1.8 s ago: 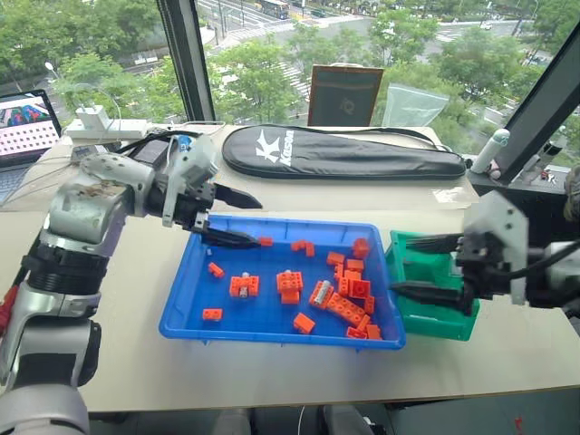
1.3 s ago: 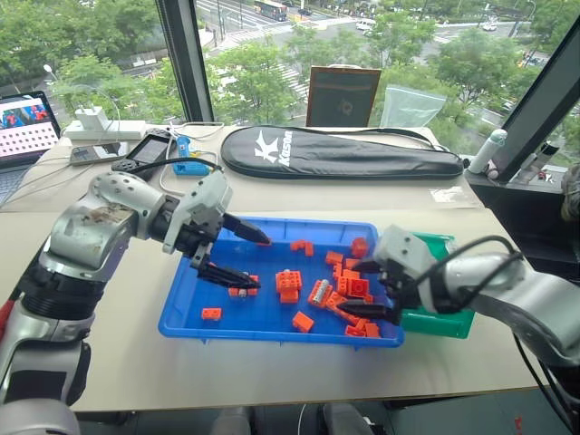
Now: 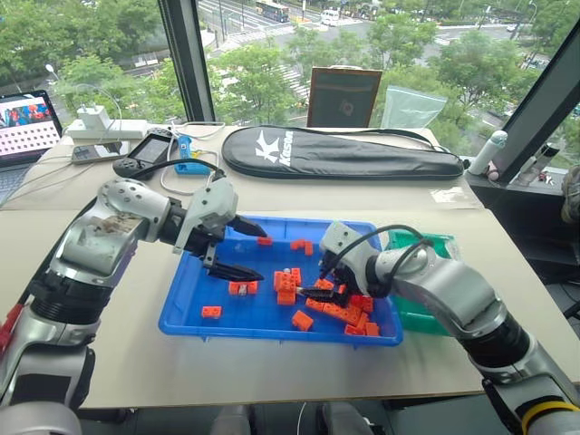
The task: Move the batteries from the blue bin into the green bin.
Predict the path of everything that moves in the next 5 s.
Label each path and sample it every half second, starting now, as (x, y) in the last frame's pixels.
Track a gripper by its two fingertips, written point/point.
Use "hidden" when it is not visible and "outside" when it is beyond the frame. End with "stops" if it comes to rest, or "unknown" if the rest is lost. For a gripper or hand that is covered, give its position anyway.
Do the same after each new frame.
grey battery: (307, 292) (306, 292) (302, 289) (302, 276) (403, 250) (414, 260) (404, 273) hidden hidden hidden hidden
square orange brick: (286, 283) (286, 283) (281, 282) (271, 288) (271, 289) (268, 290) (268, 290) (270, 289) (268, 290) (295, 266) (330, 233)
narrow orange brick: (278, 280) (278, 280) (275, 279) (269, 275) stops
left gripper: (267, 236)/(264, 278) (268, 236)/(264, 278) (270, 236)/(266, 278) (272, 234)/(269, 277) (284, 231)/(279, 274) (275, 215)/(275, 256) (237, 217)/(239, 257) (190, 238)/(191, 279) (188, 235)/(190, 276) (194, 227)/(198, 268) (208, 226)/(211, 267)
right gripper: (316, 268)/(297, 292) (305, 280)/(296, 297) (303, 283)/(297, 295) (309, 274)/(304, 283) (410, 251)/(405, 259) (428, 220)/(414, 241) (366, 225)/(350, 258) (275, 262)/(268, 300) (264, 271)/(260, 301) (290, 257)/(285, 275) (323, 223)/(316, 247)

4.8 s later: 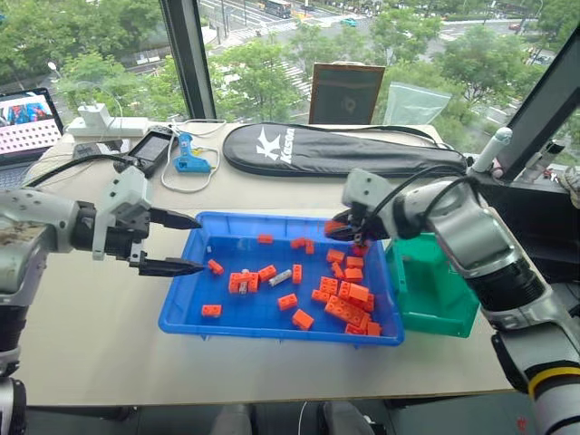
grey battery: (280, 277) (277, 277) (277, 277) (277, 277) (277, 277) (277, 277) (281, 276) (322, 262) (421, 247) (412, 273) (410, 273)
square orange brick: (335, 228) (323, 241) hidden hidden (323, 241) hidden (324, 241) (326, 240) (323, 241) stops
narrow orange brick: (296, 274) (293, 274) (295, 274) (295, 275) (330, 247) hidden hidden hidden (334, 251) stops
left gripper: (202, 227)/(206, 267) (216, 226)/(218, 266) (219, 231)/(221, 274) (219, 231)/(221, 275) (223, 232)/(225, 275) (221, 235)/(223, 277) (221, 234)/(223, 277) (235, 233)/(234, 277) (253, 222)/(252, 262) (238, 224)/(241, 263) (207, 233)/(215, 272)
right gripper: (332, 219)/(324, 235) (309, 227)/(303, 265) (295, 259)/(285, 292) (294, 267)/(288, 285) (322, 241)/(314, 262) (290, 256)/(282, 289) (286, 267)/(281, 287) (333, 260)/(328, 269) (435, 242)/(427, 252) (384, 241)/(374, 266) (292, 240)/(287, 277)

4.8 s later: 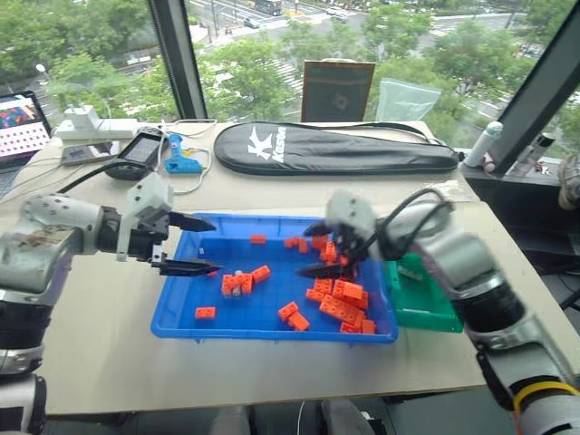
grey battery: (237, 283) (240, 282) (241, 282) (239, 282) (237, 283) (236, 283) (236, 283) (236, 283) (236, 283) (236, 282) (239, 267)
narrow orange brick: (260, 274) (263, 273) (270, 272) (297, 256) hidden hidden (307, 245) hidden hidden hidden hidden
narrow orange brick: (237, 279) (238, 278) (239, 278) (238, 279) (236, 279) (236, 279) (238, 278) (295, 252) hidden hidden hidden
left gripper: (217, 227)/(223, 266) (193, 242)/(202, 281) (187, 243)/(198, 282) (196, 237)/(207, 277) (195, 242)/(204, 282) (188, 250)/(196, 290) stops
right gripper: (302, 234)/(295, 273) (278, 248)/(274, 284) (275, 259)/(272, 281) (302, 243)/(299, 263) (290, 246)/(287, 272) (252, 269)/(248, 295) (246, 273)/(241, 290) (295, 243)/(292, 261) (255, 256)/(249, 282) (232, 265)/(224, 295) (236, 255)/(228, 281)

